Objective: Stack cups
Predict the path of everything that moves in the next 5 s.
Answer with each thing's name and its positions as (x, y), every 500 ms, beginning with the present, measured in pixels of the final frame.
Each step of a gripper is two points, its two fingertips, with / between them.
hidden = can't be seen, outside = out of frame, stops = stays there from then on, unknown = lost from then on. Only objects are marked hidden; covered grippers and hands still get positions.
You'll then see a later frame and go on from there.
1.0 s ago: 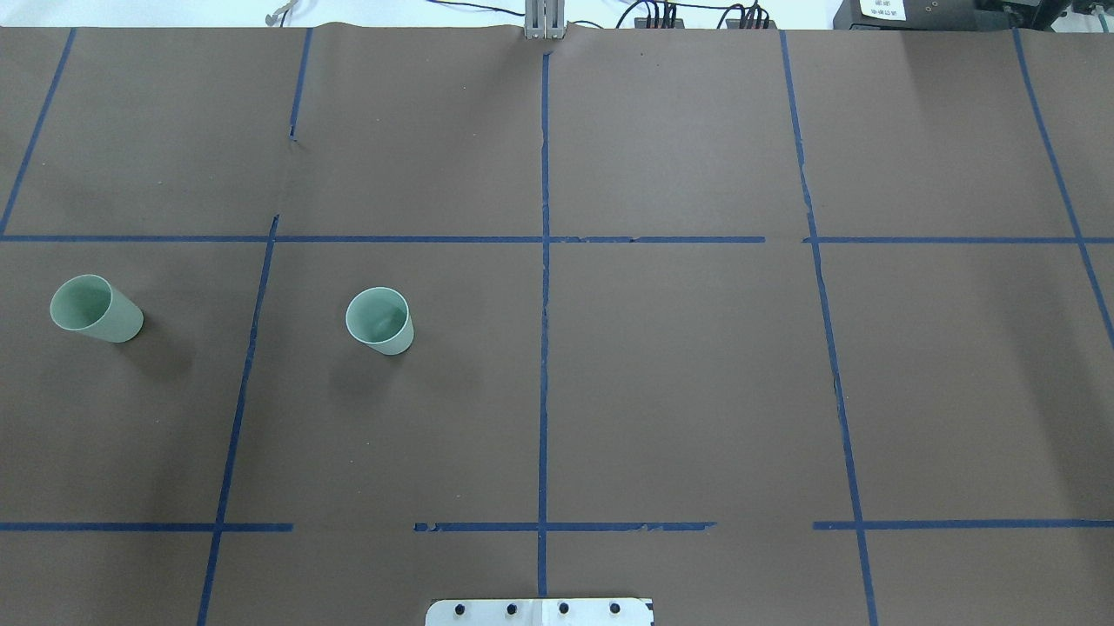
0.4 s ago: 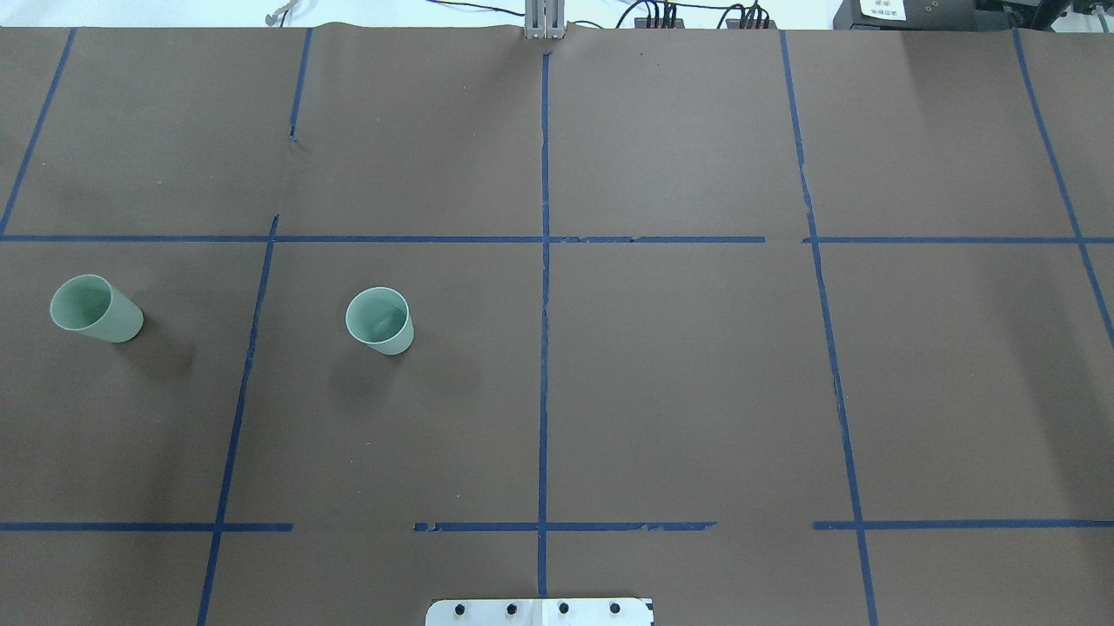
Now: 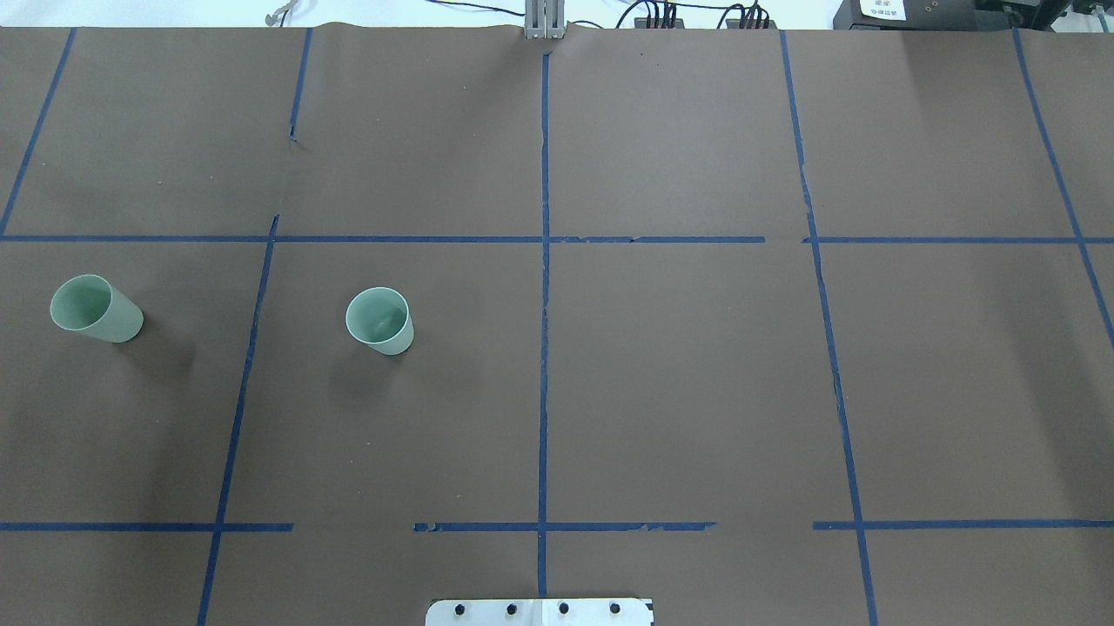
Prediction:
mint green cup: (96, 309) (96, 309) (96, 309) (96, 309) (96, 309) (96, 309) (96, 309) (112, 303) (189, 256) (313, 232) (357, 263)
robot's left gripper: outside outside outside/(23, 253) (3, 272)/(69, 270) (18, 291)/(82, 290) (43, 307)/(83, 307) (65, 310)/(68, 310) (82, 305)/(84, 305) (154, 247)/(157, 247) (280, 236)/(283, 235) (331, 273)/(333, 272)

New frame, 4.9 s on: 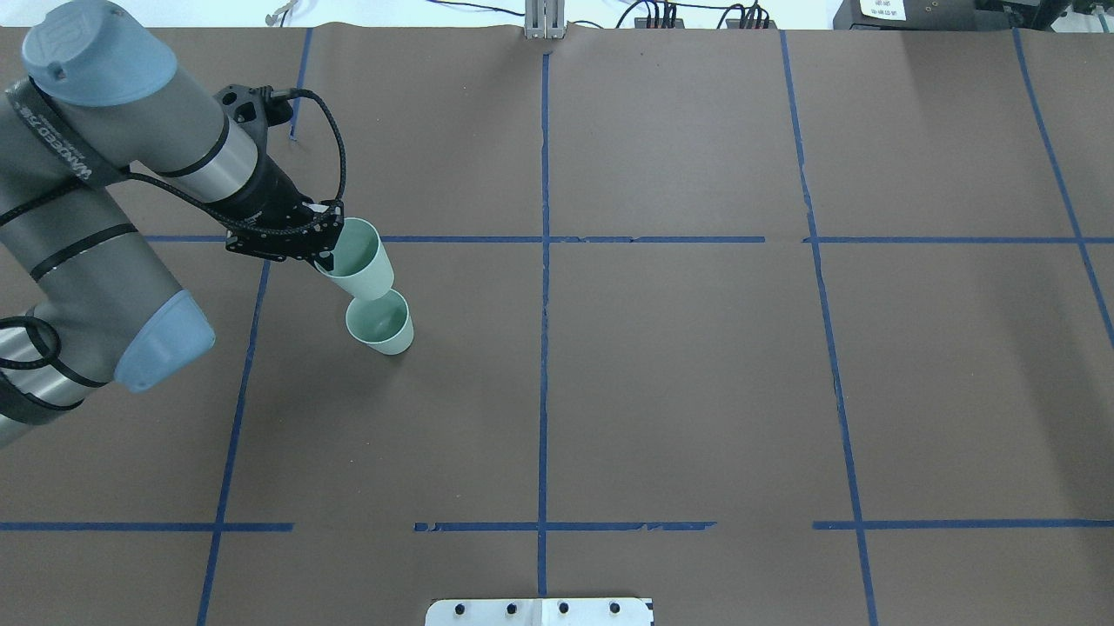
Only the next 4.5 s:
mint green cup: (355, 259) (363, 272) (372, 297) (376, 311) stops
robot's left gripper: (324, 264)/(327, 264) (335, 283)/(337, 282) (324, 289)/(348, 284) (298, 290)/(368, 277) (196, 255)/(267, 252) outside outside outside outside outside

